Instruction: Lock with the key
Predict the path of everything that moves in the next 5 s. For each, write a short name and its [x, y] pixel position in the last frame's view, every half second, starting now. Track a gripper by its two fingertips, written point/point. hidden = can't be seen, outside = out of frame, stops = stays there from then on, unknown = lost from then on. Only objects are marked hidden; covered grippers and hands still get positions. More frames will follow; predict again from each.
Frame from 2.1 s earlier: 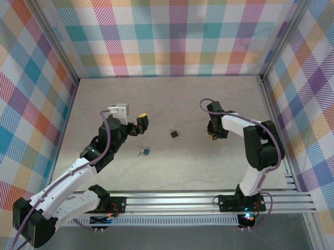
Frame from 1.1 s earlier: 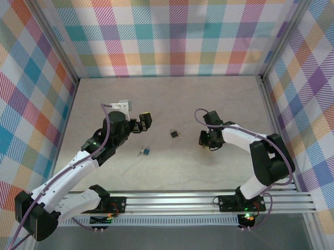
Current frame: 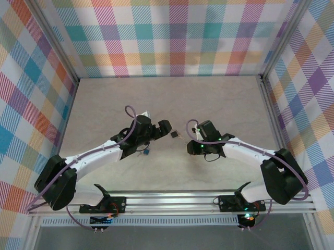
robot's left gripper: [155, 133]/[169, 126] [167, 137]/[180, 130] [174, 141]/[184, 135] [179, 144]/[186, 139] [182, 143]/[185, 141] [184, 142]/[185, 141] stops
robot's right gripper: [189, 149]/[192, 149] [187, 149]/[190, 148] [186, 148]/[190, 148] [186, 148]/[190, 148] [186, 149]/[190, 148] [185, 148]/[189, 148] [185, 149]/[190, 148] [183, 147]/[192, 145] [184, 152]/[190, 150] [182, 154]/[187, 153] [182, 152]/[186, 151]

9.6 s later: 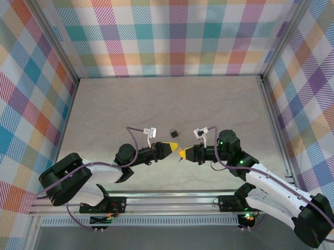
robot's left gripper: [177, 145]/[177, 145] [177, 144]/[177, 144] [175, 146]/[175, 147] [163, 139]/[166, 144] [170, 138]/[173, 144] [174, 140]/[175, 145] [174, 142]/[175, 146] [174, 143]/[174, 146] stops

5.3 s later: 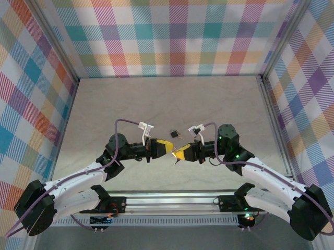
brass padlock: [175, 152] [173, 150] [173, 148] [173, 144] [173, 143] [173, 144] [171, 148] [172, 144] [183, 135] [190, 130] [193, 129]
small keys on ring: [178, 160] [176, 158] [176, 156] [176, 152] [176, 150] [177, 151] [175, 154] [178, 150] [188, 140] [195, 136] [198, 135]
robot's left gripper: [173, 145]/[173, 145] [173, 144]/[173, 144] [172, 143]/[172, 143] [172, 139]/[172, 139] [172, 138]/[172, 138] [172, 139]/[172, 139] [167, 144]/[167, 144] [169, 140]/[169, 140] [182, 129]/[182, 129] [187, 126]/[188, 126] [191, 125]/[191, 125]
robot's right gripper: [177, 155]/[177, 154] [176, 152]/[176, 152] [174, 150]/[174, 149] [174, 144]/[174, 144] [175, 142]/[175, 142] [176, 143]/[176, 141] [179, 139]/[182, 131] [189, 135]/[200, 131] [202, 135]/[213, 136] [202, 137]/[211, 141] [200, 137]/[205, 139]

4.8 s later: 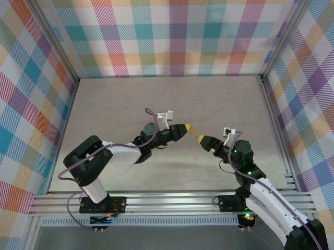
robot's right gripper: [200, 137]/[207, 140] [200, 136]/[204, 137] [201, 133]/[203, 133] [199, 128]/[200, 128] [201, 128]/[202, 129] [199, 130]/[201, 130] [197, 129]/[199, 129] [197, 128]/[198, 128] [198, 128]/[198, 128] [199, 130]/[199, 130] [201, 132]/[201, 132]

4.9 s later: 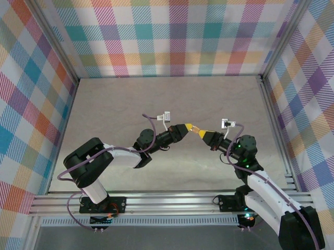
brass padlock: [195, 129] [191, 125] [188, 122] [188, 125] [190, 129] [195, 132] [198, 135] [198, 137] [198, 137] stops
small keys on ring: [200, 133] [201, 135] [203, 137] [212, 134] [215, 134] [214, 137] [213, 139] hidden [212, 141] stops
robot's left gripper: [191, 125]/[191, 125] [188, 122]/[188, 122] [183, 117]/[183, 117] [185, 122]/[185, 122] [189, 126]/[189, 126] [194, 129]/[194, 128] [197, 131]/[197, 131] [197, 133]/[197, 133] [197, 134]/[197, 134] [197, 135]/[197, 135] [197, 137]/[197, 137]
robot's right gripper: [200, 131]/[200, 131] [201, 134]/[201, 134] [204, 137]/[204, 137] [215, 130]/[215, 130] [216, 133]/[216, 133] [214, 133]/[214, 133] [214, 136]/[214, 136] [214, 137]/[214, 137] [213, 137]/[215, 139] [212, 134]/[219, 140] [215, 123]/[227, 132]

